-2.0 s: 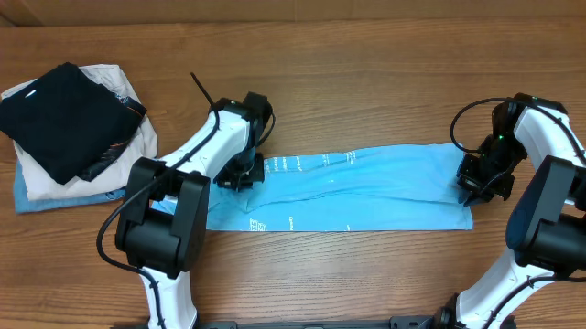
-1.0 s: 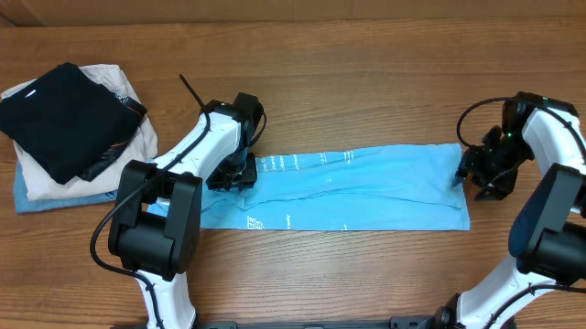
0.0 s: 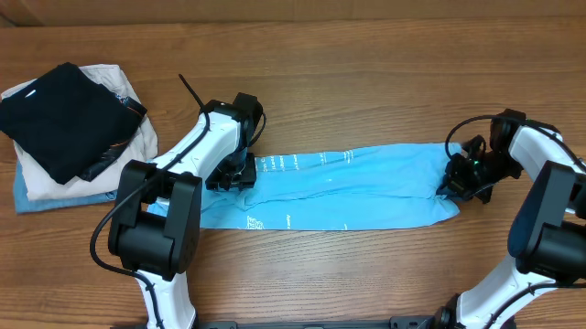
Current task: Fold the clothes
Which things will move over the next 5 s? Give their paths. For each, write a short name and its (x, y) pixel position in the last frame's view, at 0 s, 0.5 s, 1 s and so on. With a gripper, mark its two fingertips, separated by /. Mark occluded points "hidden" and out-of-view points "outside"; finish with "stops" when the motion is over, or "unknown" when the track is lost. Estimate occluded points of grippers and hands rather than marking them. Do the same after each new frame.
light blue printed t-shirt: (321, 190) (333, 188) (325, 191) (318, 192) (313, 192) stops
robot's left gripper: (217, 190)/(239, 189) (218, 154)/(257, 151) (220, 157)/(260, 154) (220, 159)/(260, 155) stops
robot's right gripper: (441, 195)/(441, 195) (501, 191)/(501, 192) (446, 175)/(446, 176) (384, 181)/(384, 181) (369, 185)/(370, 185) (341, 187)/(359, 186) (360, 177)/(379, 177) (359, 163)/(383, 163) (327, 156)/(352, 152) (337, 170)/(343, 169) (343, 175)/(349, 174)

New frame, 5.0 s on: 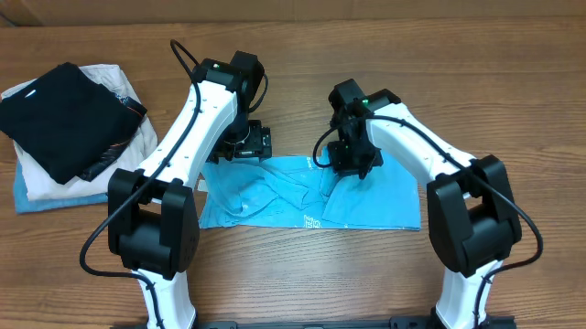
robot's right gripper: (343, 175)/(349, 174) (335, 176)/(347, 174) (320, 182)/(336, 179) (324, 183)/(341, 181) (321, 184)/(338, 182) (321, 183)/(337, 181) (323, 186)/(338, 185) (332, 187)/(339, 187) (332, 188)/(336, 188) (341, 199)/(342, 199) (345, 201)/(346, 201)

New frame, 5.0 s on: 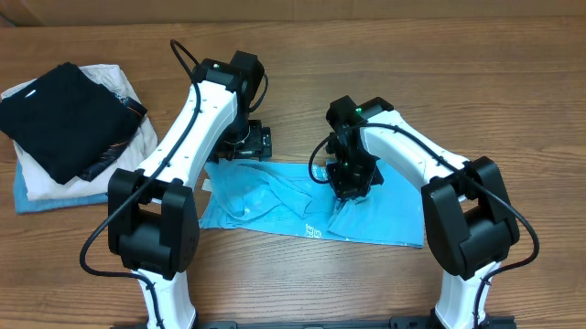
light blue printed t-shirt: (312, 199) (312, 200) (312, 200) (312, 200) (312, 200) (312, 200) (312, 200) (312, 200) (320, 201) (278, 194) (270, 192)
robot's left gripper: (218, 162)/(260, 159) (219, 162)/(260, 159) (219, 162)/(260, 158) (219, 162)/(260, 158) (219, 162)/(260, 158) (216, 166)/(259, 164) (195, 190)/(238, 187) (213, 194)/(251, 192) (251, 197)/(253, 197) (209, 182)/(210, 182) (180, 142)/(181, 141)
robot's right gripper: (345, 201)/(346, 201) (344, 206)/(345, 206) (336, 202)/(340, 201) (331, 208)/(338, 205) (317, 210)/(326, 206) (338, 172)/(355, 167) (376, 159)/(398, 158) stops

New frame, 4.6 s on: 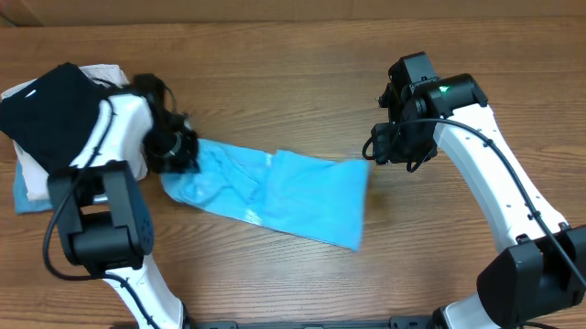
robot's left gripper: (194, 170)/(195, 170) (199, 145)/(200, 145) (280, 179)/(281, 179) (298, 173)/(299, 173) (290, 180)/(292, 181) (285, 184)/(287, 185) (297, 182)/(317, 185) (247, 150)/(266, 150) (236, 164)/(251, 164) (223, 196)/(237, 196) (223, 195)/(238, 195)
robot's right gripper: (376, 158)/(398, 156) (375, 158)/(398, 156) (376, 160)/(399, 158) (377, 160)/(399, 159) (377, 161)/(399, 159) (377, 161)/(399, 159) (377, 162)/(400, 160) (375, 162)/(399, 160) (324, 172)/(345, 167) (298, 207)/(316, 200) (257, 216)/(273, 202)

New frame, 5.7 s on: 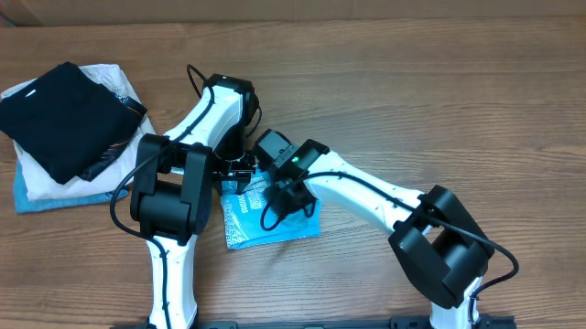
light blue printed t-shirt: (269, 204) (274, 202) (276, 201) (275, 200) (274, 201) (272, 202) (270, 204) (275, 200) (291, 188) stops
robot's left gripper: (223, 195)/(239, 195) (224, 195)/(239, 194) (221, 175)/(243, 174) (228, 146)/(249, 145) (222, 193)/(233, 194) (217, 211)/(226, 212) (223, 209)/(231, 210) (229, 210)/(237, 210) (229, 171)/(259, 169) (253, 132)/(287, 135) (269, 138)/(299, 143)
robot's right gripper: (281, 209)/(300, 199) (319, 191)/(341, 183) (307, 201)/(331, 195) (283, 222)/(306, 220) (286, 244)/(311, 244) (298, 234)/(319, 238) (305, 217)/(315, 220) (324, 179)/(331, 181) (327, 173)/(341, 174) (330, 176)/(344, 177) (331, 177)/(345, 178)

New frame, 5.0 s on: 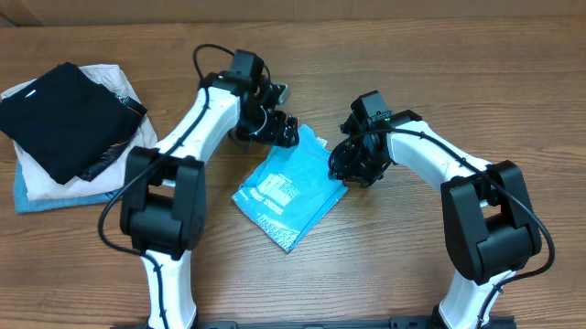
light blue printed t-shirt: (291, 188) (274, 162) (230, 98) (139, 75) (95, 84) (70, 97) (65, 110) stops
robot's left gripper: (269, 138)/(299, 143) (293, 146)/(297, 147) (236, 73)/(239, 73) (115, 37)/(117, 37) (52, 48)/(55, 46) (12, 79)/(14, 77) outside/(13, 93) outside/(2, 62) (114, 54)/(164, 45) (152, 109)/(200, 102) (152, 152)/(203, 144)
robot's right gripper: (331, 177)/(345, 178) (333, 179)/(347, 181) (376, 152)/(394, 156) (384, 152)/(403, 156) (385, 153)/(404, 157) (382, 155)/(408, 160) (382, 157)/(408, 161) (377, 156)/(413, 162) (370, 128)/(411, 134) (379, 99)/(423, 105) (408, 125)/(458, 135)

